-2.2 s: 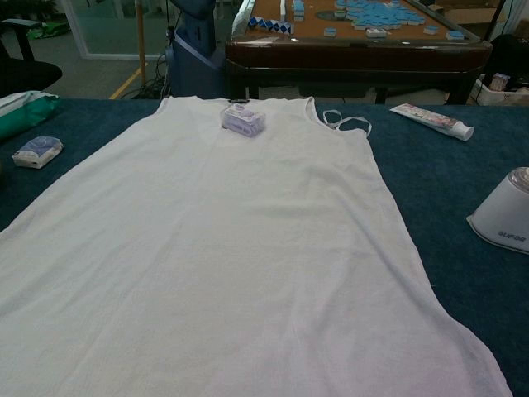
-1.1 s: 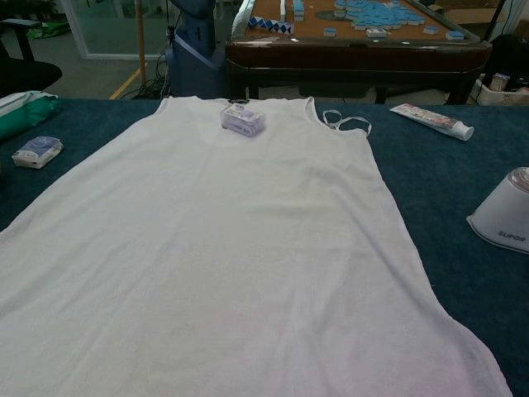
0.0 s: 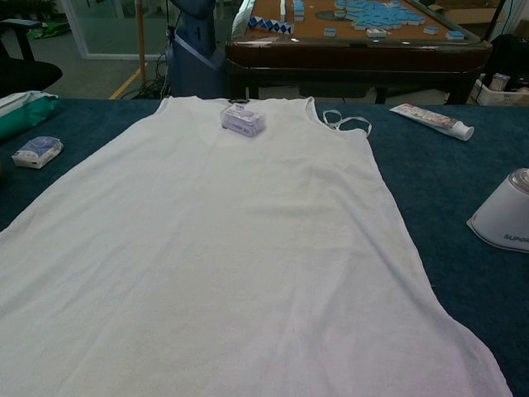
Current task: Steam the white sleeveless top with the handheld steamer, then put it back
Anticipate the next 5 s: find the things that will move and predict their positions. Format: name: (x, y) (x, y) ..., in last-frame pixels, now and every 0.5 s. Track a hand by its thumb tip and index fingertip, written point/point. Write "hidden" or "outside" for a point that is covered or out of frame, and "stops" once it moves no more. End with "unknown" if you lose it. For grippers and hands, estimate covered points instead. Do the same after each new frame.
white handheld steamer: (508, 215) (507, 217) (507, 217) (507, 217) (508, 219) (505, 219) (501, 210) (495, 179) (454, 173) (369, 185) (291, 202)
right robot hand: outside outside outside outside outside outside outside outside (487, 144)/(478, 184) (384, 153)/(380, 191) (300, 167)/(303, 202)

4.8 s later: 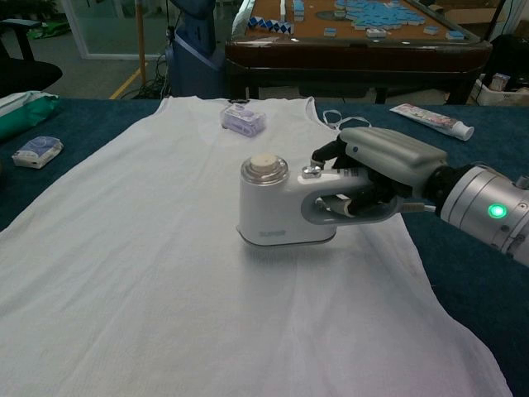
white handheld steamer: (307, 199) (272, 199) (257, 172) (269, 206) (252, 236) (261, 242) (276, 242) (251, 257) (273, 247) (277, 244) (265, 252)
right robot hand: (317, 167)/(318, 201) (281, 162)/(284, 198) (269, 134)/(269, 171) (278, 169)/(282, 204) (260, 198)/(267, 231) (267, 206)/(277, 238) (282, 210)/(291, 241) (258, 224)/(268, 256) (278, 213)/(290, 245) (281, 210)/(293, 243) (269, 217)/(282, 250)
left robot hand: outside outside (3, 280)/(2, 268) (9, 289)/(7, 274) (11, 291)/(9, 275) (13, 290)/(10, 274) (14, 290)/(12, 274) (15, 290)/(13, 274) stops

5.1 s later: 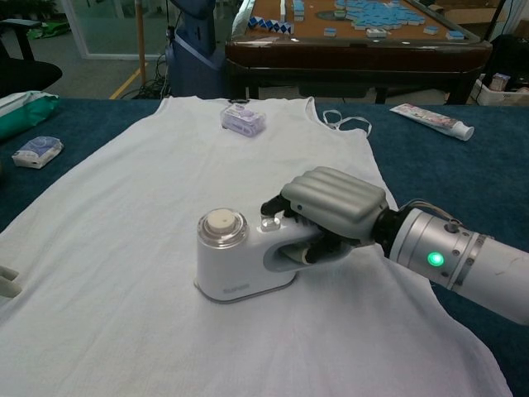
white handheld steamer: (264, 253) (274, 243) (248, 263) (252, 262) (257, 261) (265, 266) (340, 213) (453, 187) (489, 207) (498, 226) (503, 233)
right robot hand: (268, 218)/(281, 251) (276, 209)/(290, 241) (252, 229)/(266, 262) (256, 228)/(270, 260) (261, 228)/(276, 259) (268, 226)/(288, 259) (346, 173)/(362, 209) (472, 149)/(481, 189) (522, 167)/(525, 208) outside outside
left robot hand: (19, 290)/(17, 274) (18, 291)/(15, 274) (16, 291)/(14, 274) (16, 291)/(15, 275) (18, 293)/(16, 275) (19, 290)/(18, 274) (17, 263)/(15, 248) (9, 227)/(7, 213) outside outside outside

